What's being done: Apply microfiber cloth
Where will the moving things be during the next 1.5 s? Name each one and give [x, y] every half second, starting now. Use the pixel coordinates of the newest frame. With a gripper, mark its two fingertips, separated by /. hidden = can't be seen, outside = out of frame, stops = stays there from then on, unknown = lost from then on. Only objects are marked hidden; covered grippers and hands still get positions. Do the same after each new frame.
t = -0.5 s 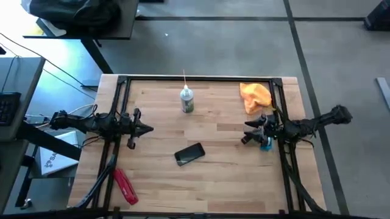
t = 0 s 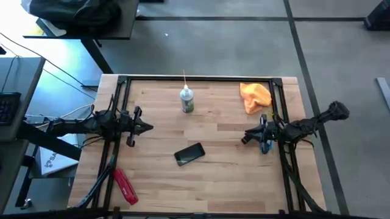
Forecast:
right gripper: [244, 133]/[245, 131] [244, 124]/[244, 122] stops

